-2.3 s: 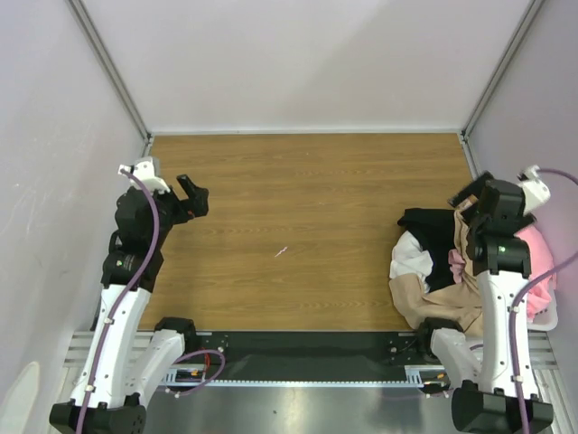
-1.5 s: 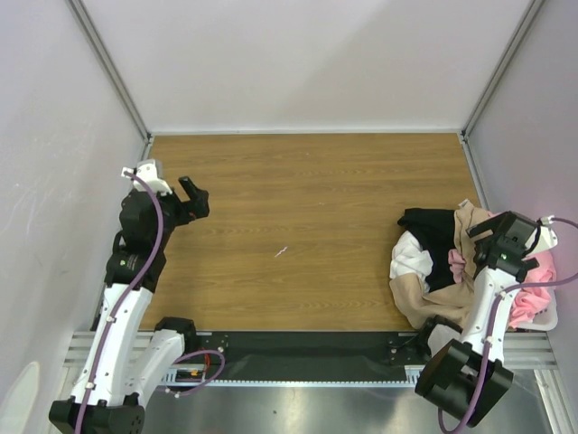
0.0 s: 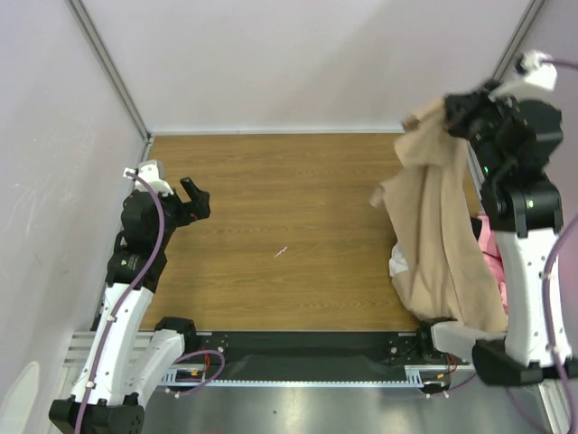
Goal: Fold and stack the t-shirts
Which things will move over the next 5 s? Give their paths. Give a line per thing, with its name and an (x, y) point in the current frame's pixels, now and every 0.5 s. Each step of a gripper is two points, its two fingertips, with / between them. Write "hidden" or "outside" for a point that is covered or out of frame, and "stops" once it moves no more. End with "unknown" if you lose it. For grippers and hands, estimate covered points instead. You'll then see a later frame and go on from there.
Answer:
beige t-shirt: (440, 231) (294, 153) (251, 195) (263, 214) (278, 219) (278, 219) (278, 219) (268, 215) (257, 210) (247, 208) (243, 217)
robot's left gripper: (175, 200)/(207, 193) (176, 200)/(207, 193) (171, 199)/(203, 192) (197, 214)/(226, 204) (236, 236)/(263, 230) (249, 246)/(273, 244) (260, 250)/(260, 250) (251, 185)/(251, 185) (221, 132)/(221, 132) (183, 124)/(183, 124) (209, 99)/(209, 99)
robot's right gripper: (449, 95)/(449, 95) (284, 69)/(284, 69) (283, 126)/(283, 126) (338, 202)/(338, 202) (346, 185)/(360, 188) (341, 160)/(371, 162) (351, 177)/(381, 180) (356, 183)/(386, 188) (347, 191)/(375, 191) (312, 190)/(336, 188) (286, 246)/(306, 237)

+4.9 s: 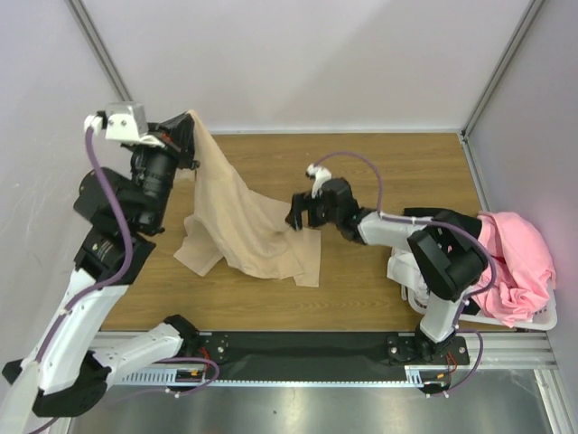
beige t-shirt: (242, 222) (251, 208) (277, 211) (289, 222) (289, 226) stops
robot's left gripper: (193, 111)/(193, 111) (261, 86)/(261, 86) (342, 99)/(342, 99) (368, 135)/(396, 143) (214, 173)/(243, 163) (205, 258)/(225, 242) (209, 247)/(225, 234) (211, 243)/(224, 231) (212, 242)/(223, 232) (217, 238)/(217, 238) (202, 211)/(202, 211)
robot's right gripper: (287, 219)/(309, 212) (281, 262)/(298, 253) (320, 232)/(345, 225) (381, 216)/(411, 224) (357, 207)/(386, 213) (344, 209)/(372, 215) (344, 208)/(372, 215) (345, 209)/(373, 215) (347, 209)/(375, 216) (347, 210)/(375, 217) (342, 202)/(368, 208)

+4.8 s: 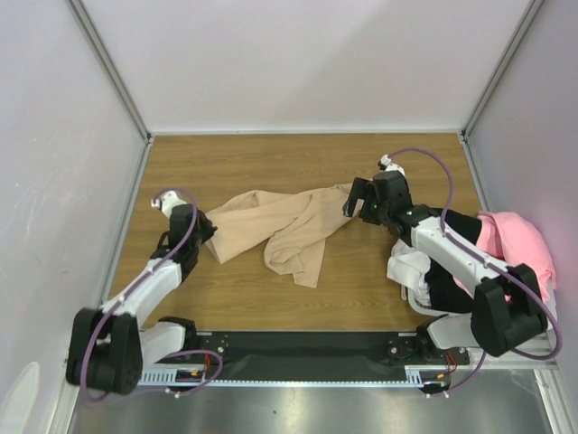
beige t-shirt: (287, 225) (282, 225) (280, 225) (278, 220) (272, 207) (259, 204) (246, 217) (248, 228) (257, 229) (265, 229) (265, 222)
robot's left gripper: (208, 222)/(208, 222) (197, 208)/(197, 208) (195, 209)/(195, 209) (191, 209)/(191, 209) (178, 190)/(178, 190) (148, 173)/(148, 173) (103, 199)/(103, 199) (98, 186)/(98, 186) (154, 183)/(154, 183) (171, 177)/(171, 177) (183, 155)/(184, 154)
robot's right gripper: (345, 207)/(372, 214) (341, 184)/(364, 191) (335, 188)/(353, 190) (339, 186)/(339, 186) (344, 148)/(344, 148) (362, 134)/(362, 134) (382, 156)/(382, 156) (406, 131)/(406, 131) (366, 139)/(366, 139) (343, 144)/(343, 144) (331, 136)/(331, 136)

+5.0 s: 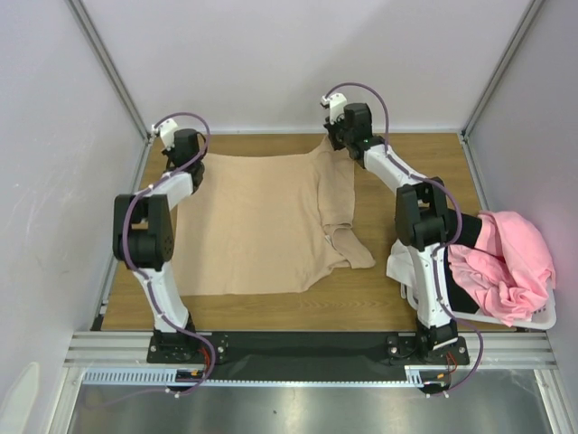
robot's left gripper: (183, 156)/(183, 156) (179, 147)/(203, 133) (202, 196)/(228, 183) (196, 242)/(221, 225) (195, 250)/(218, 232) (192, 252)/(214, 233) (192, 250)/(212, 230) (189, 251)/(207, 229) (184, 257)/(202, 234) (179, 211)/(200, 189) (186, 214)/(207, 194)
robot's right gripper: (331, 136)/(331, 136) (320, 117)/(346, 108) (339, 175)/(365, 179) (327, 219)/(345, 222) (328, 227)/(337, 229) (338, 230)/(338, 230) (366, 218)/(366, 218) (385, 210)/(385, 210) (371, 183)/(390, 187) (342, 163)/(361, 168) (332, 162)/(352, 168)

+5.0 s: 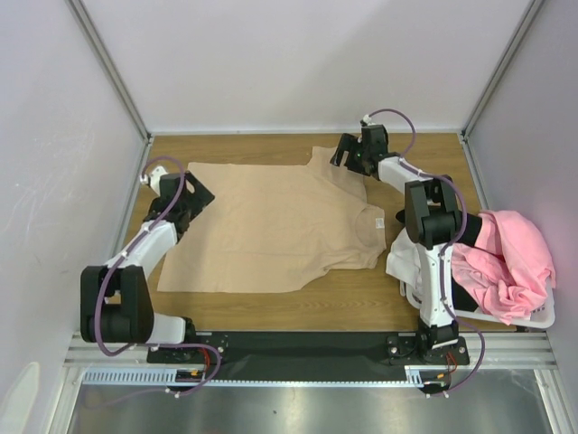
beige t-shirt: (269, 223) (269, 223) (269, 222) (269, 222) (269, 221) (265, 219) (258, 207) stops
robot's left gripper: (186, 214)/(207, 194) (191, 217)/(212, 198) (195, 202)/(215, 184) (202, 178)/(222, 162) (214, 199)/(232, 181) (211, 195)/(225, 175) (206, 185)/(219, 165) (210, 158)/(232, 143) (239, 220)/(267, 214) (219, 227)/(241, 218) (230, 239)/(242, 234)
robot's right gripper: (332, 162)/(353, 168) (336, 153)/(356, 160) (335, 144)/(356, 151) (330, 131)/(352, 137) (334, 172)/(356, 182) (330, 173)/(351, 183) (322, 154)/(342, 163) (329, 141)/(352, 148) (345, 199)/(371, 206) (336, 188)/(347, 190) (332, 196)/(334, 197)

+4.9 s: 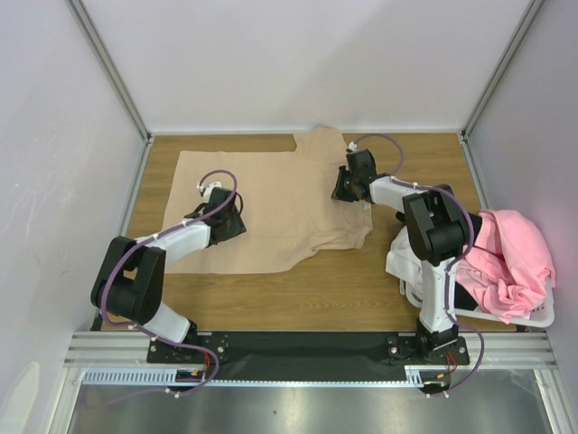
beige t-shirt: (258, 207) (269, 217) (273, 237) stops
robot's left gripper: (229, 233)/(241, 228) (244, 252)/(256, 247) (233, 274)/(255, 266) (191, 192)/(216, 175) (172, 189)/(193, 176) (175, 179)/(194, 170) (180, 180)/(197, 172) (184, 180)/(198, 174) (188, 179)/(193, 177) (190, 178)/(190, 178) (192, 177)/(192, 177)
robot's right gripper: (332, 196)/(334, 196) (337, 214)/(339, 215) (342, 226)/(351, 228) (345, 148)/(371, 155) (347, 167)/(371, 174) (348, 166)/(372, 175) (349, 164)/(373, 173) (350, 166)/(373, 175) (350, 166)/(373, 176) (348, 159)/(371, 169) (347, 163)/(370, 171)

